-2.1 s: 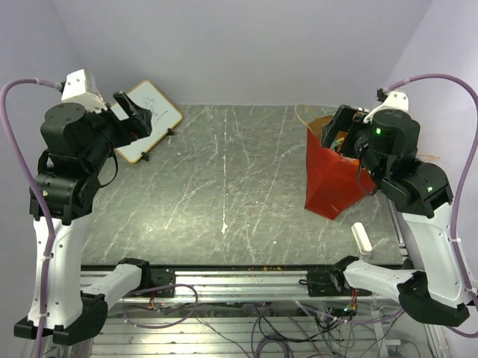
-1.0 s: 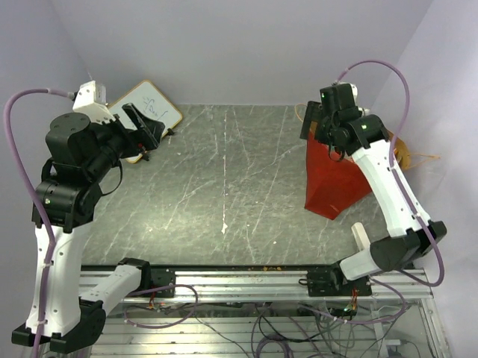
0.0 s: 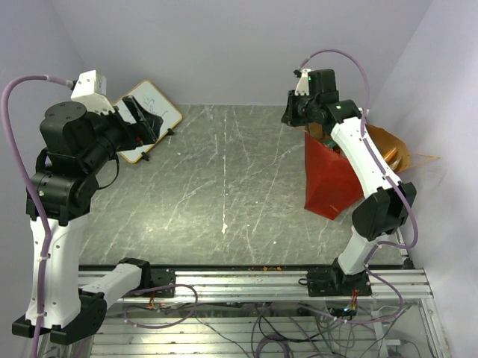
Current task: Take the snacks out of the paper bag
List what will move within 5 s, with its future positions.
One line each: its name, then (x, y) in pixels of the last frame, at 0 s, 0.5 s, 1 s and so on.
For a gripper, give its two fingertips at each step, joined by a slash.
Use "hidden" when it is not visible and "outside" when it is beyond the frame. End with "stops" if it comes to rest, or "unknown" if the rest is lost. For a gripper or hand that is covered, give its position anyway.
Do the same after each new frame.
red paper bag: (348, 164) (305, 158) (279, 160) (279, 160) (279, 160) (278, 160) (277, 159) (274, 159) (251, 162) (205, 170) (194, 182)
yellow-orange chip bag: (385, 157) (331, 141) (297, 143) hidden (297, 143) (296, 143) (295, 143) (292, 144) (268, 151) (224, 166) (220, 183)
tan and teal chip bag: (397, 160) (343, 139) (311, 137) hidden (311, 137) (310, 137) (308, 137) (305, 139) (281, 146) (236, 163) (233, 187)
small orange candy packet: (351, 154) (308, 144) (270, 148) (270, 148) (270, 148) (269, 148) (268, 148) (266, 148) (246, 150) (207, 157) (201, 167)
teal Fox's candy packet: (332, 145) hidden hidden (252, 162) (252, 162) (252, 162) (250, 163) (248, 165) (227, 167) (188, 173) (186, 171)
robot's left gripper: (133, 123)/(161, 118) (142, 135)/(167, 129) (145, 140)/(170, 135) (158, 139)/(180, 134) (179, 143)/(199, 136) (197, 149)/(212, 140) (218, 160)/(233, 152) (221, 162)/(226, 159) (208, 150)/(208, 150) (173, 127)/(173, 127) (172, 122)/(172, 122)
robot's right gripper: (281, 121)/(283, 121) (227, 154)/(228, 153) (198, 166)/(213, 161) (269, 125)/(299, 126) (331, 113)/(350, 127) (324, 111)/(328, 114) (316, 108)/(317, 108) (312, 111)/(312, 112) (292, 114)/(293, 114) (237, 143)/(237, 143) (240, 184)/(241, 184)

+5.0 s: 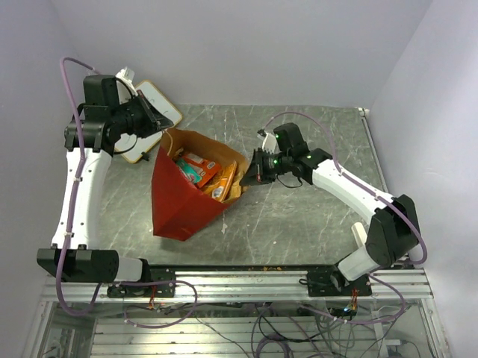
red paper bag: (194, 183) (182, 173) (182, 175) (183, 177) (183, 177) (183, 177) (183, 178) (183, 178) stops
yellow-orange chip bag: (221, 183) (204, 186) (201, 188) (203, 191) (203, 192) (203, 192) (202, 192) (202, 192) (200, 189) (200, 183) (223, 169)
tan and teal chip bag: (234, 186) (215, 193) (213, 196) (215, 199) (215, 199) (214, 200) (214, 201) (214, 201) (214, 201) (212, 206) (212, 206)
teal Fox's candy packet: (187, 171) (174, 166) (173, 166) (177, 168) (178, 169) (178, 169) (178, 169) (178, 169) (178, 170) (177, 175) (178, 176)
robot's left gripper: (172, 122)/(172, 122) (160, 113)/(160, 113) (177, 122)/(177, 122) (178, 123)/(178, 123) (179, 122)/(179, 122) (180, 124)/(180, 124) (180, 126)/(180, 126) (180, 127)/(180, 127) (179, 127)/(179, 127) (176, 128)/(176, 128) (174, 128)/(174, 128)
robot's right gripper: (240, 183)/(240, 183) (216, 176)/(217, 176) (227, 197)/(228, 197) (242, 179)/(252, 174) (222, 207)/(226, 192) (221, 201)/(217, 187) (217, 202)/(212, 188) (211, 193)/(209, 188) (210, 183)/(209, 182) (209, 168)/(209, 167) (229, 139)/(229, 138)

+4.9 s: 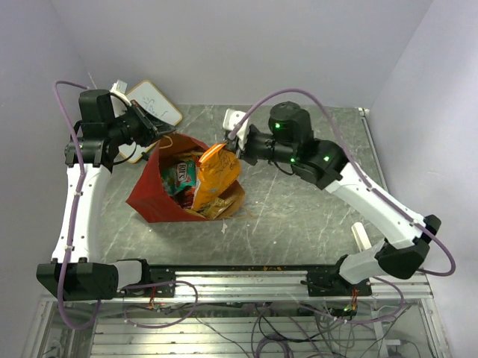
yellow-orange chip bag: (215, 175) (259, 141) (303, 132) (308, 128) (304, 151) (302, 156) stops
robot's left gripper: (174, 128)/(174, 128) (172, 128)/(172, 128) (173, 129)/(173, 129) (174, 129)/(174, 129) (175, 131)/(175, 131) (176, 133)/(176, 133) (179, 143)/(179, 143) stops
robot's right gripper: (222, 147)/(222, 145) (276, 116)/(277, 115) (320, 109)/(321, 108) (332, 101)/(333, 100) (290, 168)/(297, 163) (267, 176)/(280, 165) (229, 213)/(229, 195) (228, 216)/(223, 201) (226, 220)/(221, 208) (214, 225)/(210, 214) (208, 214)/(208, 213)

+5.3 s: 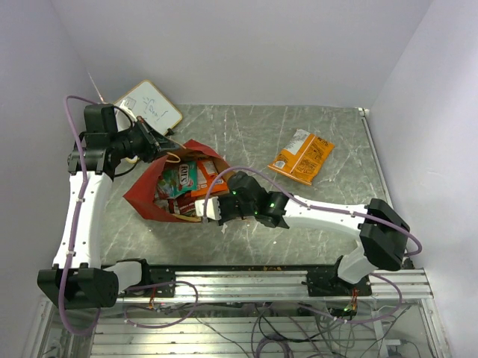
tan and teal chip bag: (203, 209) (206, 210) (209, 210) (209, 210) (209, 210) (203, 202) (197, 189) (227, 147) (277, 117) (310, 114) (313, 122)
robot's left gripper: (179, 146)/(179, 146) (178, 145)/(178, 145) (178, 144)/(178, 144) (178, 144)/(178, 144) (178, 142)/(178, 142) (176, 139)/(176, 139) (175, 139)/(175, 139) (168, 142)/(168, 142) stops
robot's right gripper: (207, 208)/(207, 207) (217, 216)/(217, 214) (220, 223)/(217, 213) (217, 224)/(213, 214) (214, 218)/(214, 217) (214, 199)/(213, 198) (217, 167)/(217, 166) (259, 122)/(260, 121) (314, 95)/(315, 94) (336, 107)/(337, 106) (337, 105)/(338, 105)

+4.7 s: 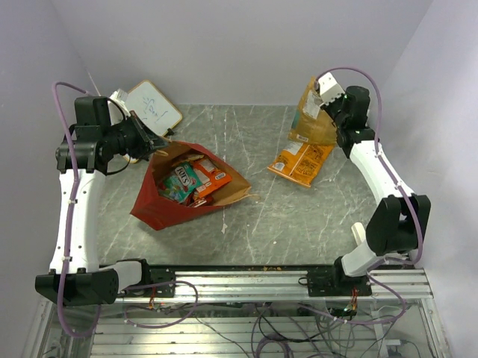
red paper bag: (186, 186) (186, 186) (186, 186) (186, 186) (187, 188) (190, 191) (194, 193) (193, 195) (193, 195) (191, 194) (188, 193)
tan and teal chip bag: (314, 116) (313, 127) (295, 152) (291, 170) (293, 175) stops
small orange candy packet: (210, 177) (210, 177) (210, 177) (210, 177) (211, 180) (214, 185) (217, 188) (217, 187) (217, 186) (215, 186) (210, 190)
teal Fox's candy packet: (179, 183) (179, 183) (179, 183) (179, 183) (184, 186) (192, 190) (198, 193) (197, 194) (197, 194) (193, 195) (185, 197)
robot's left gripper: (167, 143)/(167, 143) (168, 144)/(168, 144) (168, 144)/(168, 144) (168, 144)/(168, 144) (177, 159)/(177, 159) (195, 176)/(195, 176) (200, 173)/(200, 173) (199, 173)/(199, 173) (199, 172)/(199, 172) (196, 173)/(196, 173) (191, 176)/(191, 176)
robot's right gripper: (340, 103)/(341, 102) (334, 125)/(335, 125) (302, 174)/(304, 173) (283, 198)/(297, 192) (262, 185)/(276, 169) (213, 218)/(215, 199) (199, 240)/(199, 226) (210, 225)/(212, 205) (221, 219)/(218, 198) (220, 207)/(217, 187) (215, 188)/(215, 182)

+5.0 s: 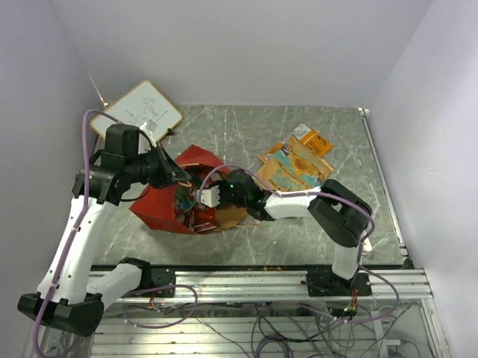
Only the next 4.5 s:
small orange candy packet: (210, 190) (205, 196) (204, 202) (215, 205) (254, 175) (295, 148) hidden (304, 146) stops
teal Fox's candy packet: (184, 197) (179, 197) (171, 197) (171, 198) (170, 200) (172, 199) (174, 200) (174, 200) (176, 202) (178, 203)
robot's left gripper: (190, 176)/(190, 176) (186, 178)/(186, 178) (178, 168)/(178, 168) (181, 172)/(181, 172) (178, 182)/(178, 182) (178, 170)/(178, 170) (180, 164)/(180, 164) (182, 162)/(182, 162) (182, 165)/(182, 165) (190, 174)/(190, 174)
robot's right gripper: (215, 187)/(215, 183) (213, 195)/(213, 191) (216, 206)/(216, 202) (230, 211)/(230, 207) (268, 186)/(269, 183) (301, 155)/(303, 154) (309, 145)/(311, 144) (297, 151)/(305, 145) (275, 163)/(290, 153) (223, 226)/(224, 207)

